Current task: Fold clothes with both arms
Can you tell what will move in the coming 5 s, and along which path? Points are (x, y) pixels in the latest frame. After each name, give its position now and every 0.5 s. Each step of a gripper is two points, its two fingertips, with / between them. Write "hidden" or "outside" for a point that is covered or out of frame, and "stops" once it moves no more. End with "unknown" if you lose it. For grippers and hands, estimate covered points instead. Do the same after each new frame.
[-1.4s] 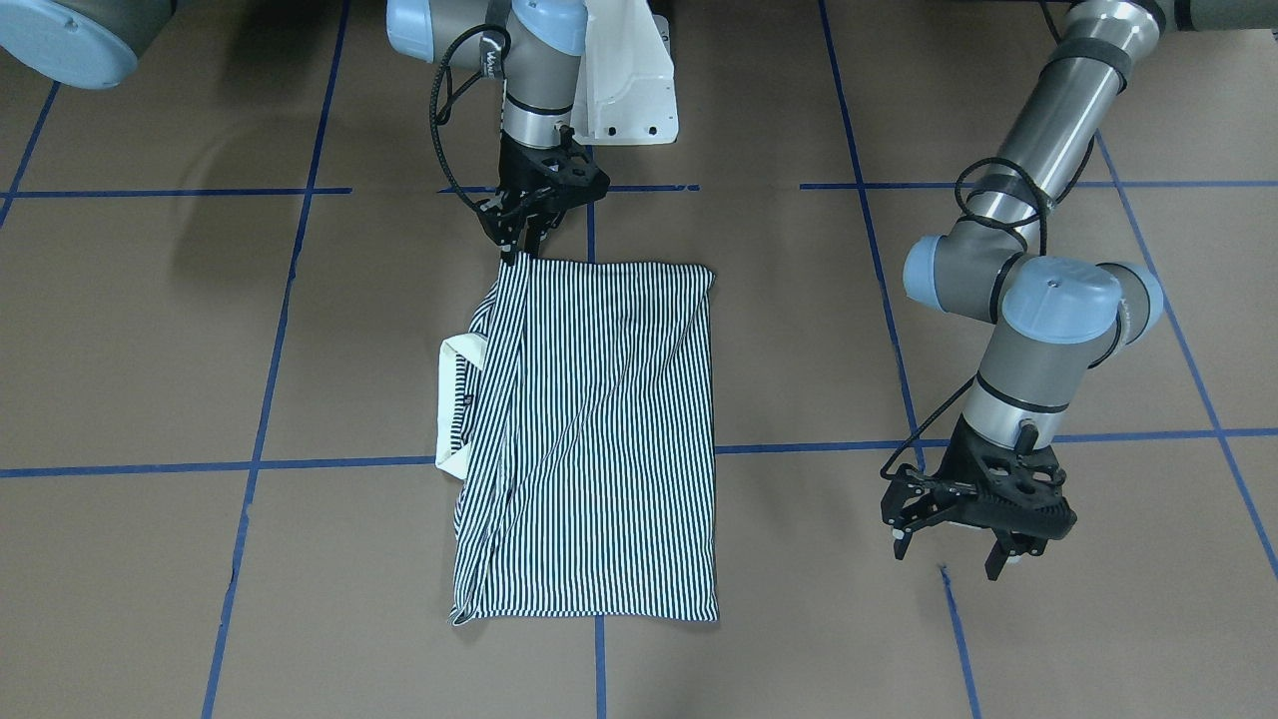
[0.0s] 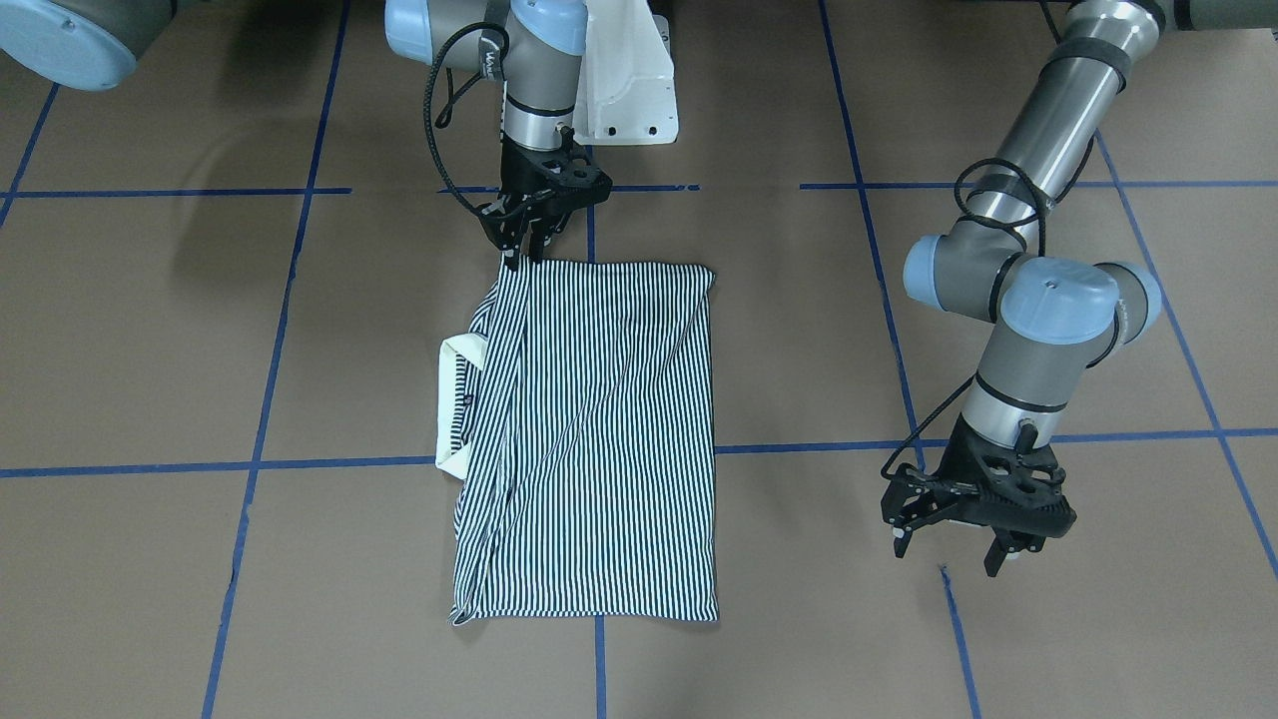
striped shirt with white collar: (587, 443) (587, 442) (587, 441) (586, 439) (579, 433) (579, 433) (579, 433) (579, 433) (577, 433) (574, 433) (563, 432)
robot's right gripper: (536, 266)/(513, 273) (530, 269)/(519, 273) (517, 272)/(516, 273) (460, 259)/(458, 260) (457, 248)/(435, 252) (500, 264)/(434, 275) (510, 321)/(463, 330) (497, 332)/(473, 337) (478, 333)/(477, 333) (455, 330)/(455, 330) (418, 326)/(418, 326)

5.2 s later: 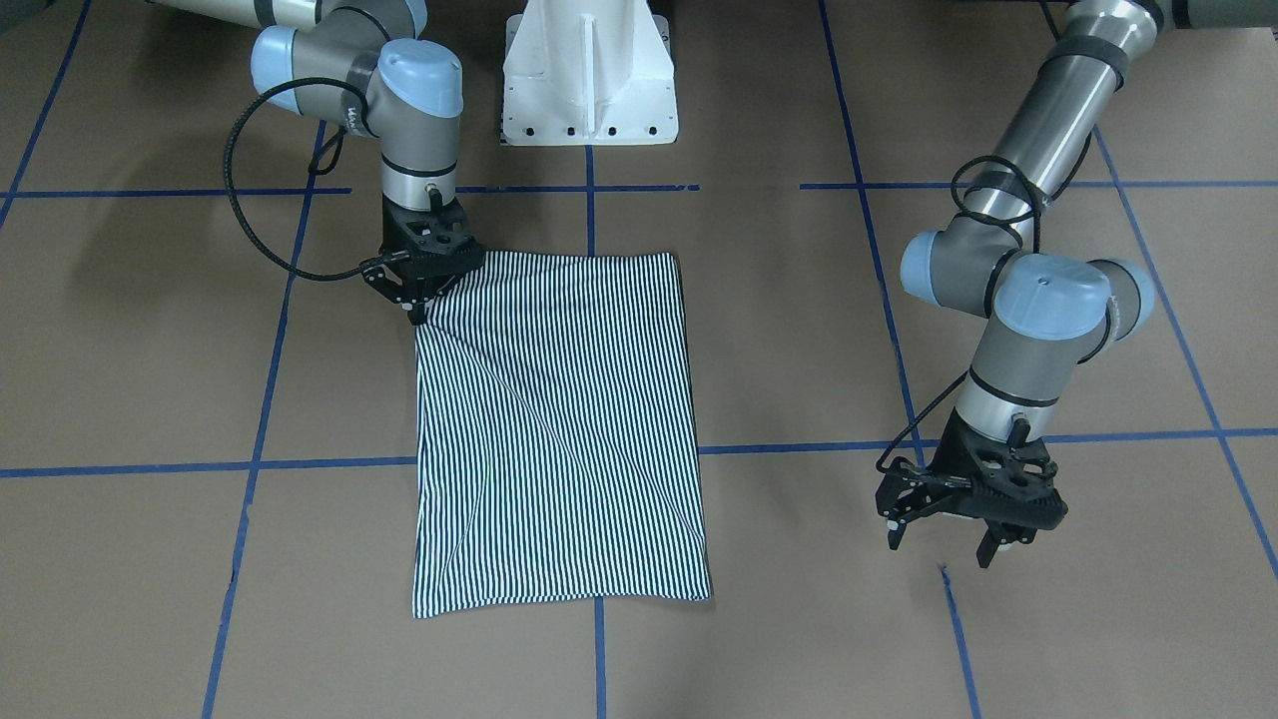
robot's left gripper: (976, 562)/(894, 545) (951, 538)/(871, 520) (861, 425)/(791, 408) (736, 291)/(675, 282) (694, 266)/(649, 265) (686, 274)/(653, 274) (688, 279)/(656, 280) (678, 275)/(649, 276) (663, 274)/(655, 274) stops
robot's right gripper: (419, 326)/(415, 327) (451, 302)/(398, 316) (449, 275)/(380, 295) (436, 287)/(373, 296) (435, 290)/(372, 299) (435, 291)/(372, 300) (434, 292)/(371, 300) (433, 292)/(370, 301) (432, 293)/(370, 301) (461, 294)/(418, 292) (491, 292)/(451, 278)

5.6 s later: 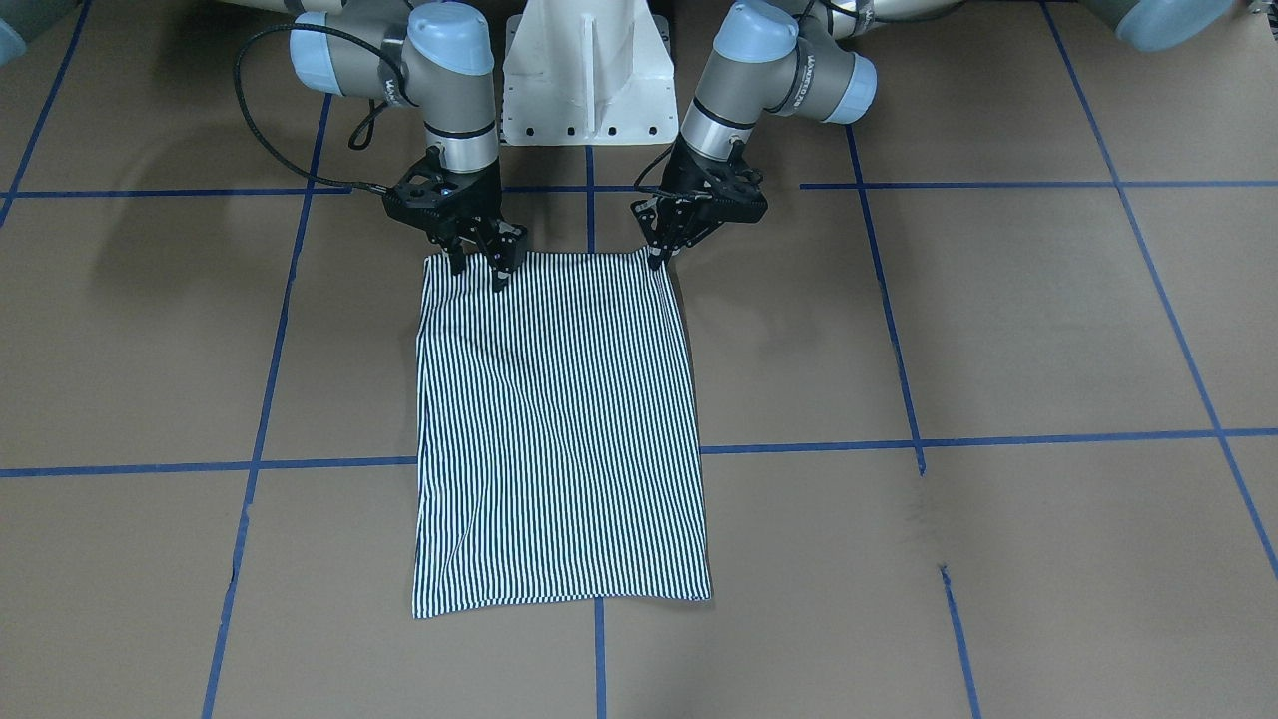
striped shirt with white collar: (557, 431) (557, 431) (557, 431) (557, 431) (558, 432) (558, 433) (562, 423) (578, 349) (596, 265) (602, 309) (607, 338)
robot's left gripper: (654, 268)/(652, 268) (653, 268)/(651, 268) (653, 267)/(651, 267) (653, 268)/(651, 267) (653, 267)/(651, 267) (652, 267)/(650, 267) (648, 259)/(646, 259) (656, 172)/(653, 172) (685, 104)/(682, 104) (702, 208)/(700, 208) (728, 307)/(726, 307)
robot's right gripper: (500, 294)/(461, 278) (498, 289)/(461, 274) (496, 290)/(461, 276) (493, 290)/(463, 278) (489, 289)/(468, 281) (492, 287)/(481, 283) (492, 282)/(490, 281) (489, 211)/(486, 210) (493, 144)/(490, 144) (528, 234)/(525, 233) (551, 335)/(548, 334)

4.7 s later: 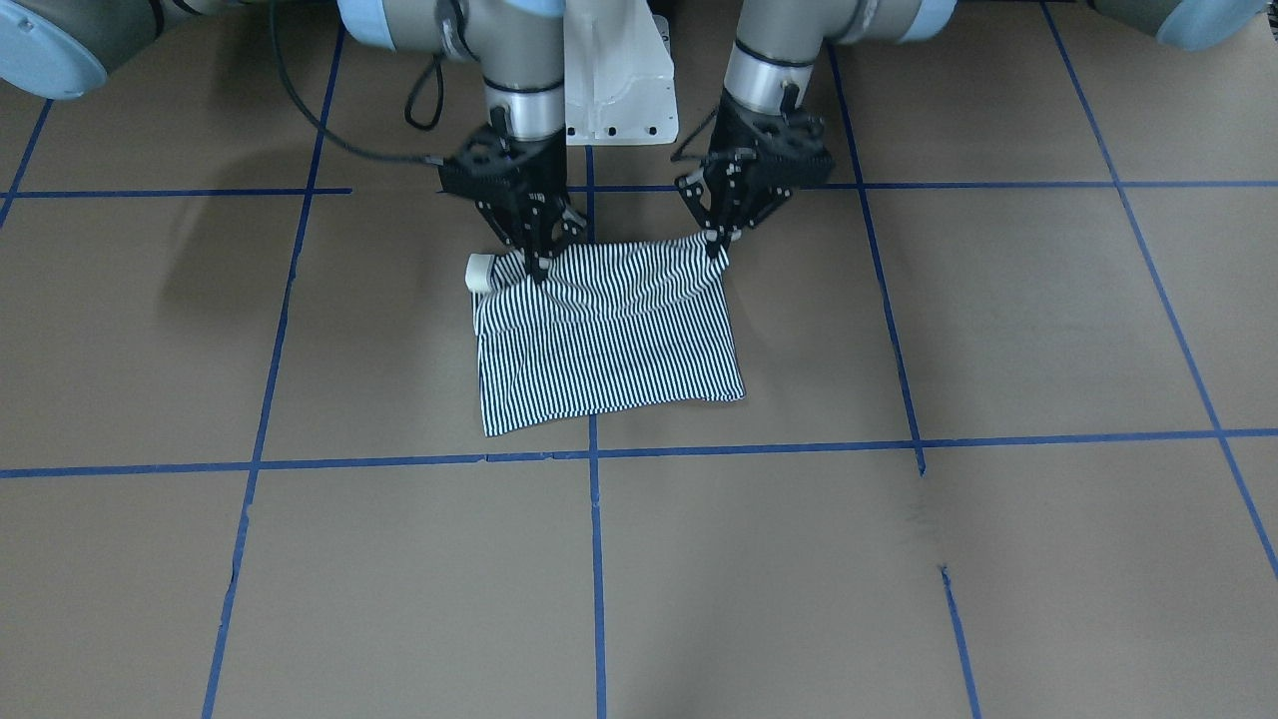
robot's left gripper: (715, 256)/(712, 256) (734, 334)/(731, 335) (741, 355)/(737, 355) (800, 365)/(740, 359) (829, 369)/(754, 358) stops
robot's right gripper: (541, 286)/(538, 285) (551, 353)/(548, 352) (548, 364)/(545, 363) (594, 357)/(547, 347) (607, 334)/(536, 330) (591, 346)/(523, 345) (597, 339)/(529, 342) (595, 333)/(528, 337) (571, 366)/(502, 369) (533, 445)/(457, 447) (570, 434)/(494, 437)

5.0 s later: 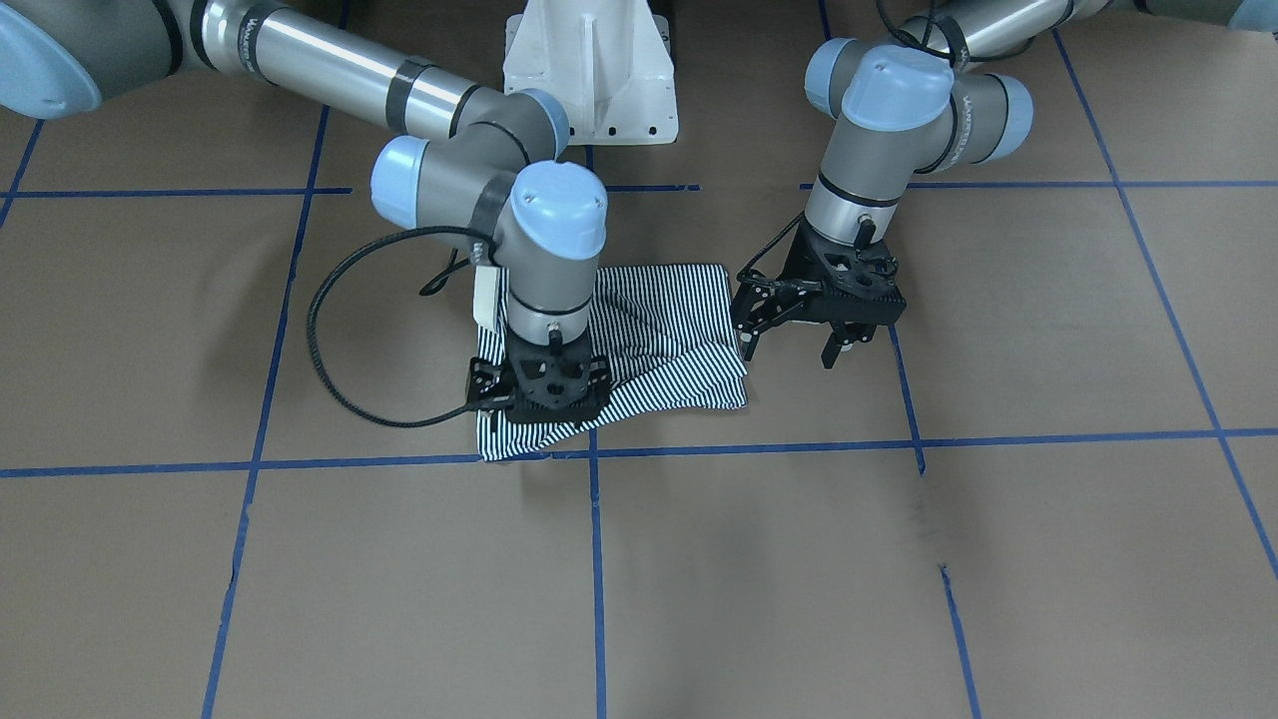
robot's left gripper: (822, 365)/(748, 357) (822, 365)/(748, 357) (822, 366)/(748, 358) (821, 366)/(747, 358) (820, 366)/(747, 359) (768, 342)/(700, 338) (748, 338)/(683, 337) (775, 412)/(707, 418) (866, 506)/(791, 510) (868, 493)/(790, 484) (870, 484)/(793, 472)
robot's right gripper: (571, 432)/(495, 435) (603, 365)/(533, 368) (587, 348)/(520, 351) (563, 399)/(493, 400) (513, 476)/(435, 476) (520, 476)/(434, 481) (515, 467)/(428, 473) (507, 465)/(421, 470) (498, 459)/(413, 465) (530, 394)/(450, 397) (577, 287)/(507, 286)

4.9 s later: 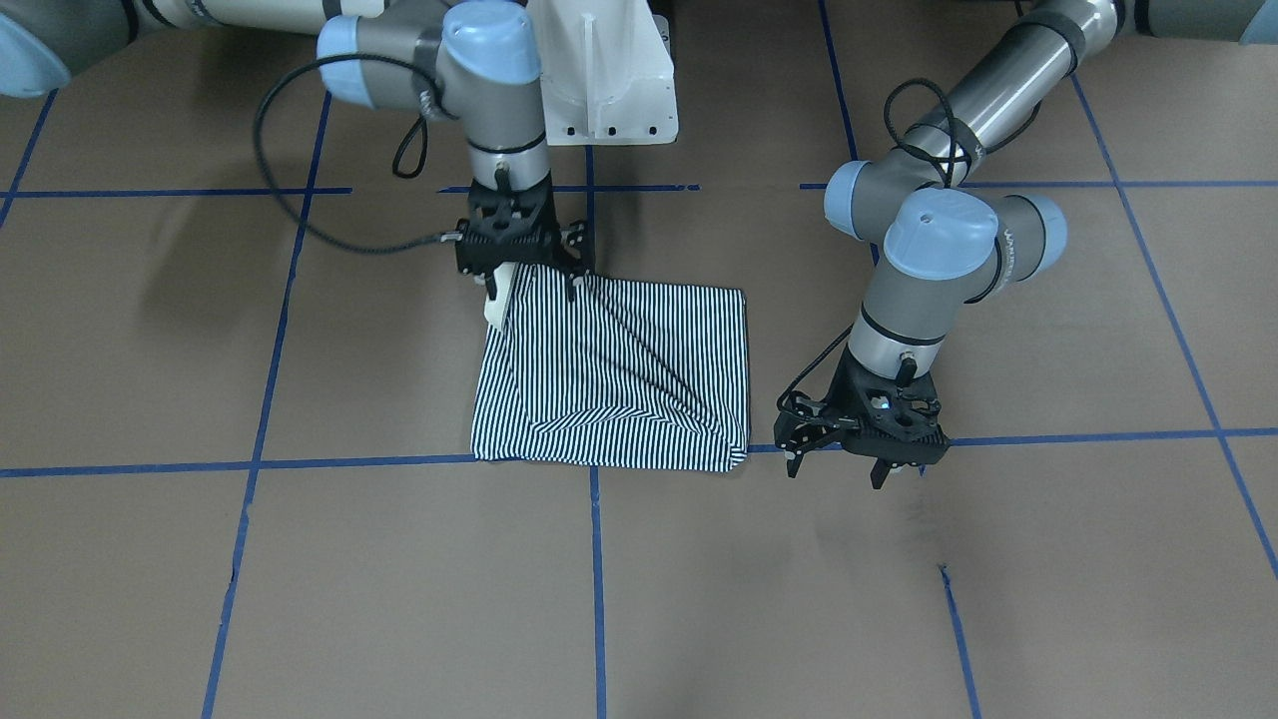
robot's left gripper: (870, 484)/(793, 473) (869, 483)/(792, 472) (870, 481)/(793, 470) (871, 458)/(792, 445) (998, 344)/(909, 324) outside/(1178, 280) outside outside outside outside outside
robot's right gripper: (569, 306)/(496, 306) (566, 275)/(499, 273) (565, 272)/(499, 270) (550, 275)/(479, 277) (318, 314)/(220, 331) outside outside outside outside outside outside

